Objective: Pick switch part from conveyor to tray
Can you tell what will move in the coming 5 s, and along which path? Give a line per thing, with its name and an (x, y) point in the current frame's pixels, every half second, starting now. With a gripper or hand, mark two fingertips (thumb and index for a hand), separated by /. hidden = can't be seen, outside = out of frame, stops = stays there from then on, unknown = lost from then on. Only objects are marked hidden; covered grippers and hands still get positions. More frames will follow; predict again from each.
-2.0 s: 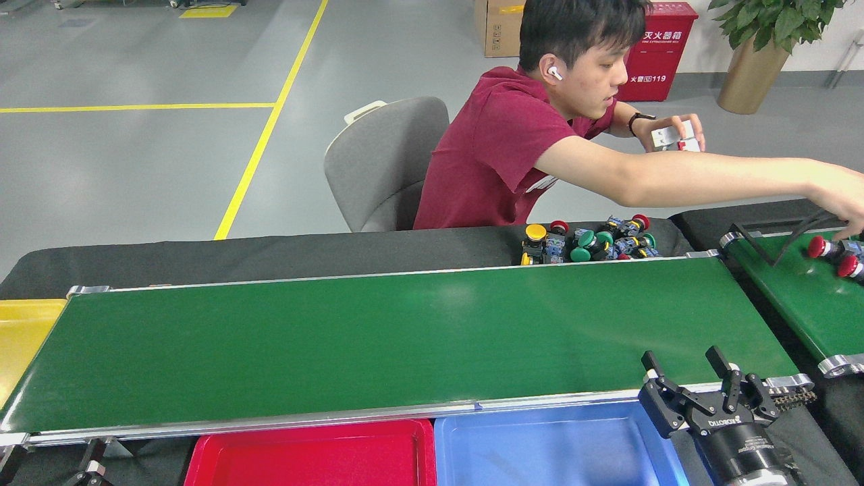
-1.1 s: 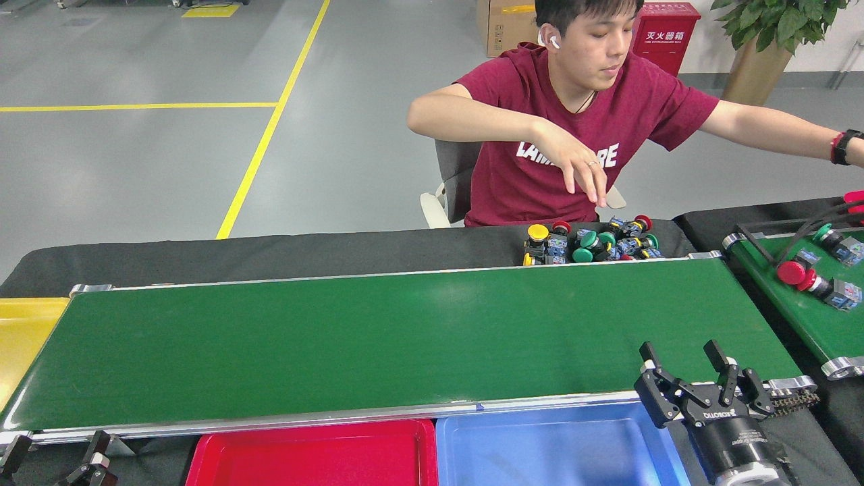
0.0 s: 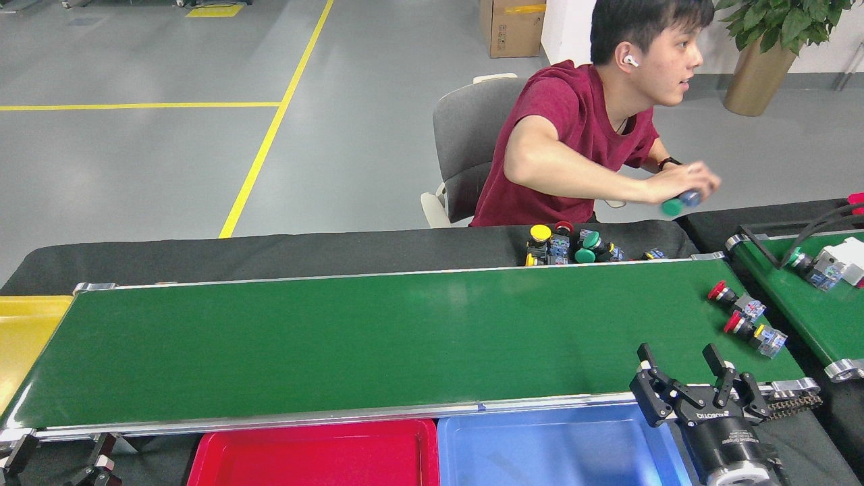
red push-button switch: (756, 333) (729, 336) (703, 331) (699, 333) (673, 324) (557, 332) (408, 427) (306, 470) stops
red push-button switch: (737, 301) (711, 305) (690, 305) (685, 307) (665, 303) (631, 301) (608, 302) (578, 302) (546, 302) (520, 304) (501, 305)
green push-button switch: (814, 269) (809, 285) (763, 321) (746, 333) (722, 334) (685, 331) (660, 332) (629, 332) (595, 331) (568, 332) (547, 335)
white circuit breaker: (845, 261) (820, 270) (810, 283) (804, 300) (776, 308) (738, 308) (715, 310) (686, 309) (653, 307) (627, 308) (609, 311)
white circuit breaker: hidden (640, 194) (620, 177) (712, 171) hidden hidden hidden (845, 290) (809, 288) (753, 313) (733, 322)
green push-button switch: (680, 201) (848, 249) (840, 263) (842, 286) (829, 299) (799, 315) (781, 333) (747, 351) (712, 347) (685, 349) (666, 355)
green push-button switch: hidden hidden (848, 257) (848, 272) (833, 284) (803, 285) (772, 294) (738, 299) (705, 297) (678, 297) (662, 301)
red push-button switch: hidden hidden hidden hidden (853, 296) (834, 294) (809, 306) (771, 313) (735, 311) (708, 312) (691, 315)
yellow push-button switch: (539, 244) (543, 244) (545, 247) (577, 255) (578, 259) (574, 258) (577, 257) (582, 251) (657, 192) (809, 258) (825, 287)
green push-button switch: (587, 248) (591, 250) (595, 251) (624, 252) (622, 254) (612, 253) (610, 252) (610, 248) hidden (840, 257) (837, 281)
red push-button switch: (559, 243) (563, 244) (567, 247) hidden hidden hidden hidden hidden hidden hidden (830, 270)
green push-button switch: (594, 244) (598, 246) (601, 248) (633, 252) (626, 252) (614, 250) (613, 249) (612, 247) (618, 250) stops
yellow push-button switch: (653, 257) (657, 258) (661, 262) (677, 265) (679, 266) (671, 264) (665, 263) (645, 260) (640, 257) (640, 257) hidden
hand on the left: (671, 200)/(705, 197) outside (560, 219)/(582, 229) (571, 257)/(603, 258) (574, 265)/(599, 265) (564, 257)/(591, 255) (558, 264)/(585, 263) (579, 254)/(600, 255) (661, 196)/(685, 193) (799, 252)/(824, 255) (575, 241)/(589, 255)
hand on the right: outside (622, 197)/(651, 192) (599, 176)/(631, 172) (688, 184)/(719, 170) (833, 225)/(842, 214) (798, 198)/(829, 197) (621, 228)/(649, 251) (615, 223)/(637, 250) (699, 165)/(727, 170) (707, 160)/(742, 160) (614, 232)/(648, 250)
robot's left gripper: (45, 441)/(115, 442) (45, 443)/(115, 444) (69, 435)/(135, 439) (86, 433)/(150, 439) (83, 431)/(148, 438) (71, 434)/(137, 439) (71, 434)/(138, 439) (67, 437)/(134, 442) (62, 441)/(129, 446) (62, 442)/(129, 446) (67, 436)/(133, 441)
robot's right gripper: (708, 345)/(646, 347) (751, 368)/(687, 361) (732, 336)/(673, 326) (736, 334)/(678, 323) (667, 317)/(661, 316) (573, 299)/(567, 301) (428, 398)/(390, 443) (508, 309)/(462, 333) (701, 344)/(643, 350) (712, 393)/(652, 393) (650, 355)/(595, 352)

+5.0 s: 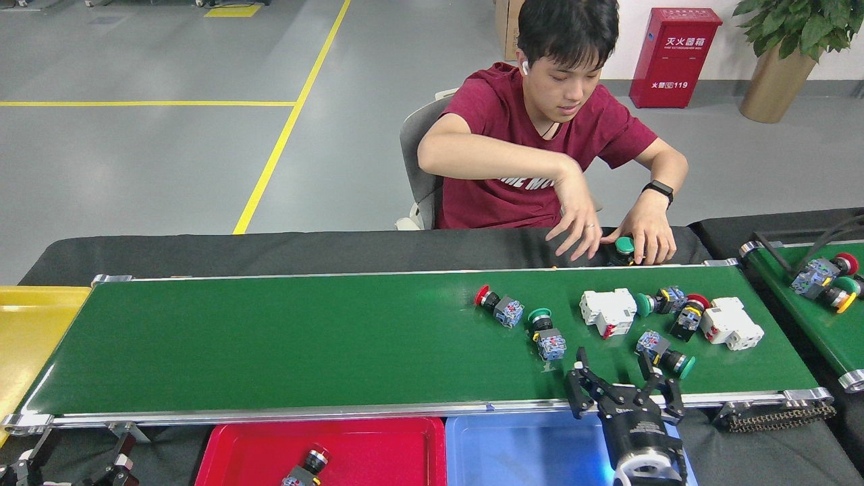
red push-button switch: (499, 305) (477, 305) (449, 306) (413, 307) (379, 310) (351, 312) (322, 313) (293, 318) (275, 314) (262, 311) (232, 314)
green push-button switch: (545, 335) (521, 332) (492, 332) (455, 333) (420, 334) (391, 336) (363, 337) (331, 341) (341, 399) (361, 474) (362, 483)
white circuit breaker: (607, 312) (586, 311) (562, 301) (559, 344) (594, 438) (599, 469) (597, 470) (593, 469) (593, 468) hidden hidden
white circuit breaker: (732, 323) (709, 327) (679, 326) (642, 323) (607, 320) (578, 321) (550, 321) (519, 322) (501, 326) (485, 320) (454, 311)
green push-button switch: (664, 355) (648, 346) (620, 325) (581, 323) (546, 322) (518, 323) (491, 324) (460, 325) (441, 327) (426, 328) (395, 330)
green push-button switch: (660, 301) (639, 302) (610, 298) (575, 296) (541, 293) (514, 294) (488, 295) (459, 297) (441, 298) (426, 299) (394, 298)
red push-button switch: (690, 316) (668, 317) (642, 308) (607, 305) (572, 304) (545, 305) (518, 305) (489, 306) (471, 308) (455, 307) (422, 305)
yellow push-button switch: (825, 289) (796, 313) (724, 341) (686, 337) (650, 334) (621, 335) (593, 336) (562, 336) (543, 341) (527, 343) (494, 349)
green push-button switch: (837, 283) (843, 298) (838, 304) (803, 309) (754, 323) (726, 348) (694, 351) (663, 351) (646, 357) (632, 364) (601, 365)
red push-button switch: (830, 270) (828, 282) (827, 285) (806, 286) (769, 297) (736, 319) (708, 321) (679, 321) (664, 328) (652, 335) (622, 334)
red push-button switch: hidden (654, 245) (761, 193) hidden (849, 271) (829, 280) (810, 290) (758, 315) (726, 334) (716, 343) (685, 342)
green push-button switch: (625, 251) (634, 233) (740, 184) hidden hidden (840, 306) (808, 309) (738, 345) (723, 360) (716, 370) (683, 368)
yellow push-button switch: hidden (580, 255) (612, 232) hidden (808, 255) (791, 260) (778, 267) (732, 277) (714, 284) (707, 290) (677, 290)
hand on the left: (548, 239)/(560, 254) (566, 258)/(587, 254) (665, 237)/(684, 239) (768, 237)/(784, 240) (651, 204)/(667, 198) outside outside outside outside outside outside
hand on the right: (603, 240)/(637, 261) (639, 247)/(665, 249) (730, 197)/(760, 196) outside (759, 175)/(797, 171) outside outside outside outside outside outside
robot's left gripper: (67, 436)/(133, 441) (67, 435)/(134, 440) (97, 416)/(161, 427) (163, 391)/(221, 410) (201, 383)/(257, 407) (368, 365)/(423, 393) (344, 353)/(397, 370) (332, 340)/(368, 349) (347, 371)/(348, 371) (316, 457)/outside (109, 437)/(176, 435)
robot's right gripper: (641, 351)/(586, 349) (626, 322)/(576, 318) (572, 310)/(570, 310) (556, 337)/(554, 338) (636, 446)/outside (637, 376)/(599, 409) (681, 323)/(626, 327) (695, 369)/(641, 378) (667, 366)/(611, 372) (546, 338)/(500, 344) (495, 331)/(489, 333)

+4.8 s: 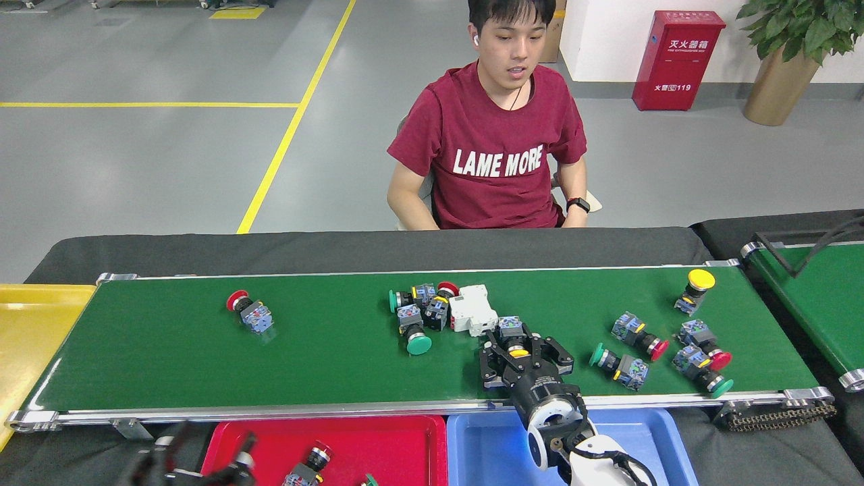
red push-button switch: (306, 468) (299, 472) (293, 472) (283, 477) (281, 478) (290, 474) stops
red push-button switch: (250, 311) (211, 317) (174, 321) (127, 334) (96, 339) hidden hidden hidden hidden hidden hidden
white circuit breaker: hidden hidden (598, 470) (582, 466) (578, 464) hidden hidden hidden hidden (591, 468) (591, 468)
white circuit breaker: (473, 311) (432, 312) (397, 313) (357, 317) (323, 321) (308, 321) (287, 322) (257, 324) (228, 326) (207, 327) (184, 330)
green push-button switch: (413, 328) (374, 332) (339, 335) (297, 340) (262, 347) (246, 343) (225, 343) (192, 346) (161, 348) (144, 356) (193, 416)
green push-button switch: (412, 297) (373, 300) (338, 302) (296, 309) (262, 313) (249, 311) (229, 310) (198, 313) (169, 314) (143, 315) (112, 319)
red push-button switch: (440, 304) (401, 307) (366, 308) (325, 313) (292, 317) (277, 315) (257, 315) (225, 318) (197, 318) (174, 315) (148, 316)
yellow push-button switch: (513, 342) (470, 361) (373, 459) (360, 462) (358, 462) (367, 461) (373, 460) (370, 460) (364, 460) stops
green push-button switch: (620, 366) (579, 363) (541, 362) (501, 361) (466, 363) (448, 368) (426, 371) (393, 373) (362, 375) (334, 377) (302, 381)
red push-button switch: (640, 336) (601, 332) (564, 332) (524, 330) (492, 332) (476, 336) (456, 340) (425, 341) (395, 343) (369, 346) (340, 349)
red push-button switch: (703, 344) (664, 339) (626, 337) (586, 333) (554, 335) (539, 342) (522, 336) (480, 367) (420, 442) hidden hidden
green push-button switch: (702, 371) (661, 364) (624, 364) (581, 359) (548, 362) (532, 366) (509, 352) (466, 384) (437, 427) hidden hidden
yellow push-button switch: (695, 292) (656, 288) (620, 286) (578, 282) (547, 283) (535, 289) (517, 292) (486, 294) (459, 295) (435, 296) (408, 299)
robot's left gripper: (208, 429)/(264, 445) (106, 418)/(172, 417) (137, 345)/(192, 344) (110, 348)/(166, 337) (111, 336)/(112, 336) (203, 443)/(245, 479) (148, 451)/(209, 465) (150, 390)/(210, 397) (135, 348)/(193, 350) (141, 348)/(148, 347) (192, 410)/(197, 412)
robot's right gripper: (510, 329)/(503, 330) (459, 354)/(451, 359) (426, 390)/(387, 436) (595, 284)/(543, 293) (672, 391)/(618, 402) (605, 384)/(554, 402) (544, 330)/(496, 341) (488, 330)/(476, 335) (414, 435)/outside (509, 331)/(464, 362) (690, 379)/(634, 386)

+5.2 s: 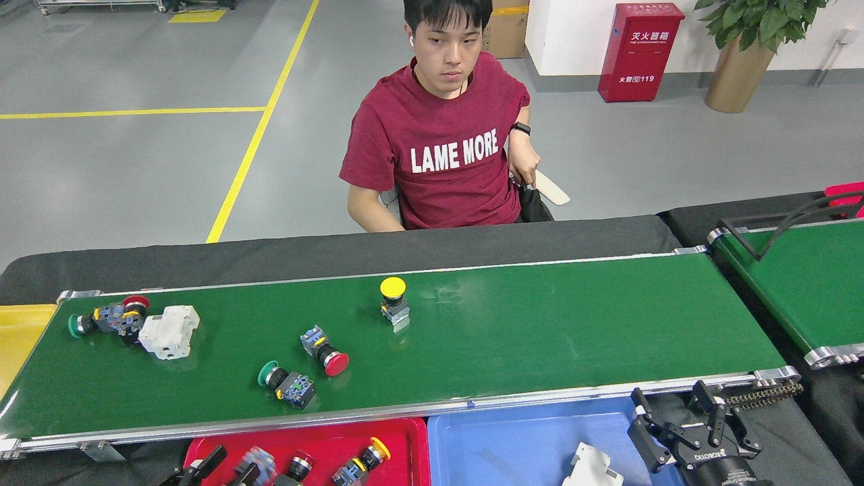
white circuit breaker: (169, 332) (145, 333) (113, 335) (91, 335) (81, 321) (179, 310) (402, 342) (497, 398) (485, 468) stops
green push-button switch: (251, 470) (266, 478) stops
green push-button switch: (96, 320) (73, 320) (38, 325) (11, 335) hidden hidden hidden hidden hidden hidden hidden
red push-button switch: (132, 319) (109, 319) (77, 322) (53, 327) (29, 341) (21, 346) stops
green push-button switch: (286, 383) (260, 385) (225, 388) (197, 390) (166, 392) (136, 393) (104, 396) (73, 399) (43, 401) (19, 399) (7, 396)
red push-button switch: (325, 351) (300, 352) (266, 354) (239, 357) (210, 358) (183, 360) (152, 363) (121, 365) (92, 367) (65, 368) (30, 374)
yellow push-button switch: (394, 301) (372, 304) (340, 306) (314, 307) (287, 308) (275, 313) (270, 322) (252, 327) (224, 328) (198, 329) (167, 333)
black smartphone: (527, 190) (536, 107) (514, 60) (513, 63) (511, 65) (514, 69) (510, 118) (515, 188) (540, 216) hidden (535, 212)
hand on the left: outside outside outside outside outside outside (454, 130)/(460, 131) (427, 89)/(436, 81) (420, 93)/(435, 78) outside outside
hand on the right: (514, 175)/(528, 184) (532, 89)/(542, 97) (518, 68)/(521, 56) (516, 71)/(520, 57) (515, 72)/(519, 60) (518, 75)/(522, 62) (516, 110)/(516, 101) (516, 166)/(520, 174) (531, 206)/(540, 218) (528, 215)/(541, 221) (521, 200)/(539, 213)
robot's left gripper: (211, 457)/(258, 485) (98, 435)/(162, 434) (54, 380)/(117, 371) (66, 368)/(125, 354) (81, 335)/(90, 333) (151, 309)/(153, 309) (411, 340)/(415, 341) (465, 387)/(524, 424) (375, 426)/(434, 446) (90, 439)/(159, 435) (131, 355)/(188, 347)
robot's right gripper: (698, 384)/(641, 392) (692, 381)/(635, 389) (689, 382)/(632, 390) (686, 383)/(629, 391) (682, 385)/(626, 394) (683, 386)/(626, 394) (680, 391)/(624, 400) stops

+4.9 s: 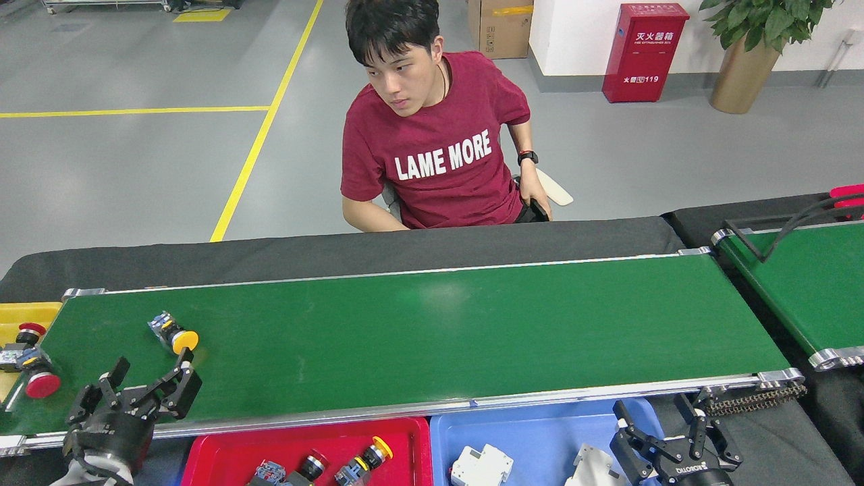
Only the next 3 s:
red push-button switch: (38, 373) (3, 381) hidden hidden hidden hidden hidden
yellow push-button switch: (174, 332) (144, 336) (130, 326) (153, 337) (299, 446) (317, 453) (319, 452)
hand on the left: outside outside outside outside outside (443, 169)/(451, 169) (93, 303)/(45, 285)
hand on the right: (525, 203)/(544, 216) (508, 194)/(522, 202) (525, 210)/(539, 213) (532, 216)/(543, 219) (510, 185)/(522, 199) (531, 207)/(543, 211) (497, 206)/(514, 212)
robot's left gripper: (135, 364)/(194, 357) (137, 346)/(192, 336) (123, 329)/(142, 325) (158, 325)/(161, 325) (255, 434)/(301, 474) (71, 445)/(142, 445) (76, 453)/(145, 452)
robot's right gripper: (676, 396)/(620, 405) (676, 396)/(620, 405) (676, 396)/(620, 405) (676, 395)/(620, 404) (690, 379)/(631, 385) (707, 373)/(645, 376) (732, 349)/(669, 349)

